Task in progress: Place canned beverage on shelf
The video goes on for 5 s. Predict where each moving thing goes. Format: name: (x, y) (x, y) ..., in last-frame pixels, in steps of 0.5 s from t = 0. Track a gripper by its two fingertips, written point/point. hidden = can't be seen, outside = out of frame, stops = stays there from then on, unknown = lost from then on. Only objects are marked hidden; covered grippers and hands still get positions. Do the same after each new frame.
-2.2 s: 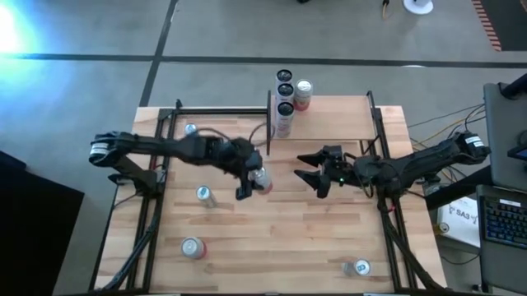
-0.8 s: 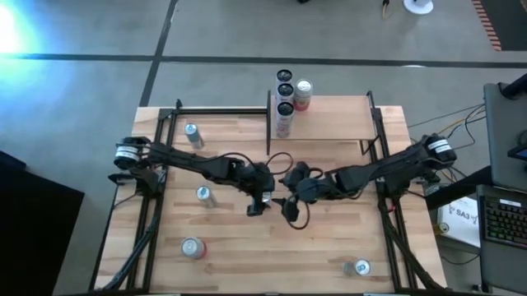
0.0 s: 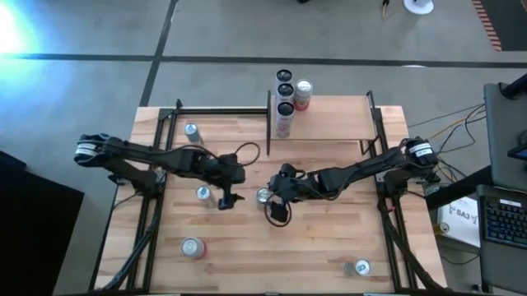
white and pink can: (264, 197) (265, 198) (274, 192) (293, 175) (313, 157) (312, 140) (306, 122) (302, 114) stops
robot's left gripper: (245, 181)/(244, 198) (237, 183)/(239, 199) (241, 180)/(242, 196) (247, 166)/(250, 183) (243, 154)/(247, 171) (238, 148)/(242, 166) (228, 140)/(234, 156) (223, 135)/(230, 150) (221, 129)/(230, 143) (218, 123)/(226, 134) (216, 122)/(222, 131)
robot's right gripper: (262, 202)/(267, 185) (259, 205)/(263, 188) (259, 202)/(263, 188) (276, 188)/(283, 175) (308, 159)/(318, 149) (307, 123)/(318, 115) (299, 112)/(310, 104) (295, 111)/(307, 101) (299, 108)/(312, 99) (313, 115)/(325, 108) (299, 129)/(307, 125)

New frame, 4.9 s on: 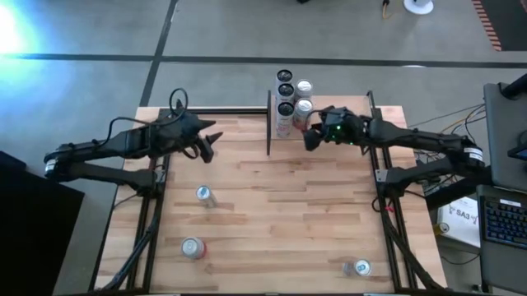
robot's left gripper: (216, 123)/(223, 132) (215, 118)/(220, 125) (215, 116)/(220, 121) (216, 116)/(220, 121) (218, 121)/(221, 125) (216, 121)/(219, 126) (213, 115)/(215, 118) (224, 149)/(224, 152) (215, 196)/(217, 199) (185, 246)/(187, 251) (181, 233)/(189, 251)
robot's right gripper: (301, 130)/(310, 126) (303, 120)/(310, 117) (304, 117)/(311, 114) (297, 116)/(305, 114) (302, 118)/(310, 116) (313, 122)/(320, 120) (309, 116)/(316, 111) (302, 161)/(308, 154) (294, 191)/(300, 183) (288, 200)/(294, 193) (287, 203)/(294, 197)

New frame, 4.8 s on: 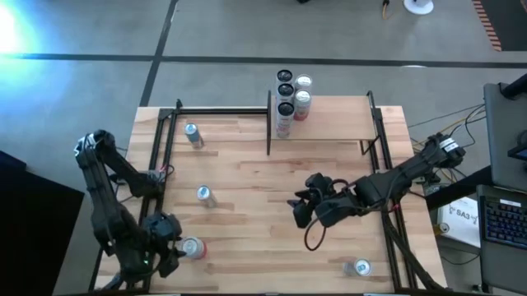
white and pink can: (194, 248) (194, 248) (194, 250) (186, 237) hidden hidden hidden (201, 228) (221, 235) (238, 239) (256, 243)
robot's left gripper: (181, 241)/(186, 254) (180, 233)/(190, 252) (182, 235)/(193, 254) (184, 235)/(195, 253) (179, 227)/(187, 245) (170, 207)/(180, 223) (173, 216)/(186, 226) (185, 220)/(199, 230) (204, 233)/(217, 244) (217, 237)/(226, 253) (232, 231)/(231, 252)
robot's right gripper: (288, 202)/(294, 195) (290, 205)/(297, 198) (289, 198)/(296, 192) (288, 194)/(295, 188) (288, 193)/(295, 186) (289, 196)/(296, 189) (294, 199)/(301, 193) (295, 198)/(302, 191) (295, 198)/(302, 191) (296, 194)/(303, 188) (296, 222)/(298, 212)

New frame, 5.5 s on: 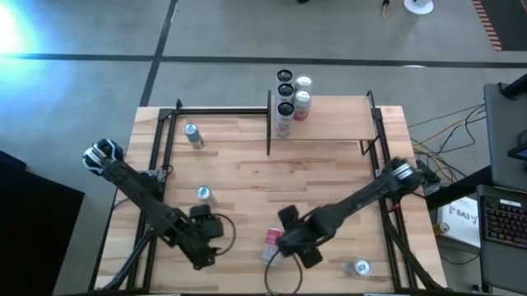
white and pink can: (273, 247) (267, 239) (260, 231) (257, 221) (264, 198) (271, 176) (278, 172) (286, 176) (293, 178) (296, 179) (298, 186)
robot's left gripper: (218, 230)/(220, 249) (205, 231)/(210, 248) (205, 231)/(210, 248) (204, 219)/(212, 236) (222, 201)/(231, 217) (247, 173)/(256, 187) (266, 166)/(274, 178) (279, 169)/(284, 188) (290, 155)/(283, 174) (296, 167)/(287, 184) (304, 179)/(291, 194)
robot's right gripper: (295, 247)/(288, 235) (293, 254)/(280, 241) (279, 249)/(274, 233) (257, 228)/(261, 214) (254, 209)/(261, 196) (270, 186)/(280, 172) (278, 183)/(283, 170) (289, 187)/(284, 175) (308, 183)/(294, 176) (305, 185)/(291, 177) (303, 190)/(290, 183)

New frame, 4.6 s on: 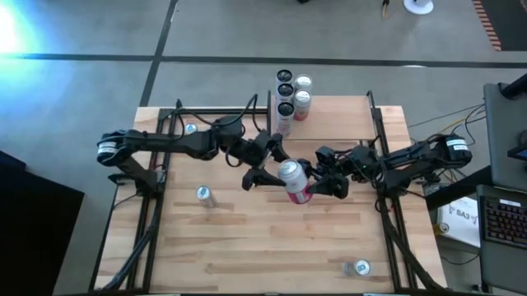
white and pink can: (296, 182) (299, 187) (287, 192) (278, 185) (278, 178) (282, 173) (284, 169) (290, 168) (300, 148) (303, 131) (304, 126)
robot's left gripper: (297, 170)/(286, 187) (305, 180)/(292, 195) (302, 186)/(289, 199) (289, 189)/(286, 200) (278, 169)/(283, 181) (283, 166)/(288, 179) (286, 163)/(291, 177) (285, 160)/(291, 174) (274, 150)/(281, 170) (255, 148)/(261, 167) (249, 147)/(255, 165)
robot's right gripper: (304, 186)/(291, 179) (304, 191)/(290, 184) (301, 190)/(287, 181) (285, 192)/(284, 185) (291, 177)/(297, 175) (292, 171)/(296, 164) (274, 176)/(282, 166) (278, 172)/(286, 164) (302, 148)/(310, 135) (301, 134)/(307, 119) (299, 126)/(304, 113)

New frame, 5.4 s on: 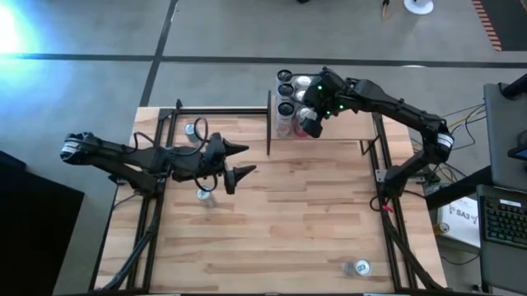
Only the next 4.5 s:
robot's left gripper: (249, 148)/(257, 165) (247, 143)/(256, 159) (246, 141)/(256, 156) (246, 139)/(255, 154) (245, 138)/(255, 153) (245, 134)/(255, 149) (211, 120)/(222, 131) (194, 133)/(208, 136) (190, 124)/(204, 128) (184, 126)/(199, 129)
robot's right gripper: (301, 124)/(308, 107) (308, 101)/(321, 86) (304, 94)/(311, 88) (304, 90)/(305, 89) (303, 95)/(303, 95) (306, 93)/(306, 93) (314, 85)/(314, 85) (310, 95)/(310, 95) (307, 108)/(313, 97) (308, 85)/(317, 73)

